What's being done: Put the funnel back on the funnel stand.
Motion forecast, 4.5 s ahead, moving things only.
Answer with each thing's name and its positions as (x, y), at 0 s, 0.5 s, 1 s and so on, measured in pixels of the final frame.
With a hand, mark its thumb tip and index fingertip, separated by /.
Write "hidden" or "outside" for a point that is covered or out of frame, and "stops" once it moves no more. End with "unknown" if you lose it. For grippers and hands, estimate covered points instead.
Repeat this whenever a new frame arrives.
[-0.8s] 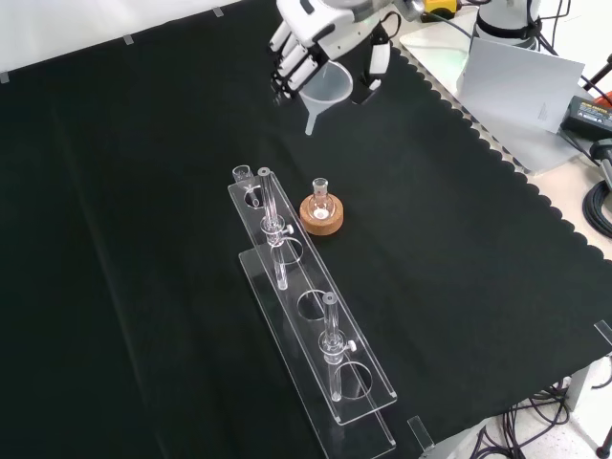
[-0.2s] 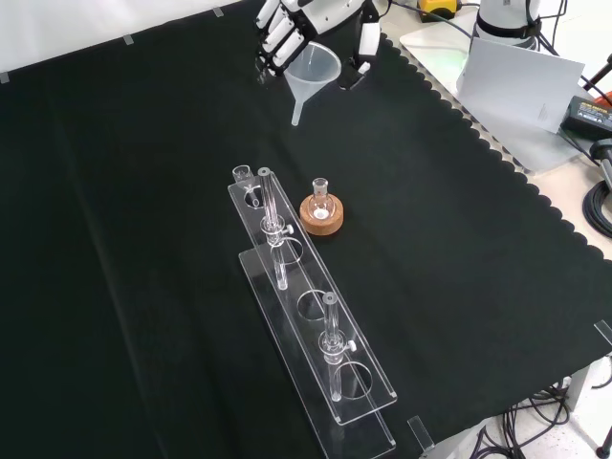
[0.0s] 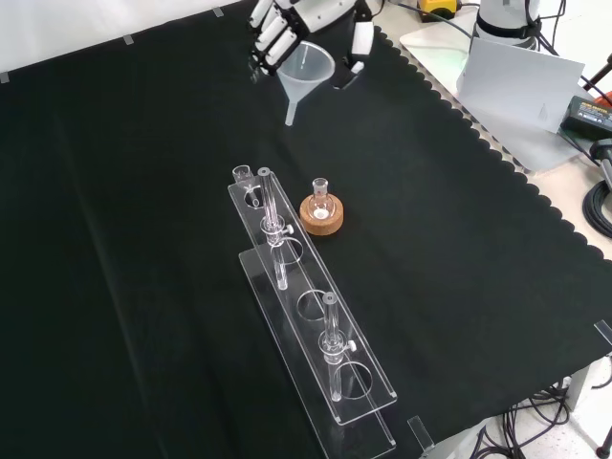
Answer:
translucent plastic funnel: (303, 76) (267, 75) (265, 118) (261, 140) (257, 148) (258, 160) (257, 172) (256, 181) stops
white five-fingered robot hand: (337, 87)/(258, 78) (301, 88)/(221, 76) (301, 129)/(217, 124) (295, 149)/(214, 151) (293, 158)/(212, 161) (293, 169)/(215, 175) (292, 178)/(215, 188) (296, 184)/(209, 195) (307, 170)/(203, 177) (314, 149)/(208, 149)

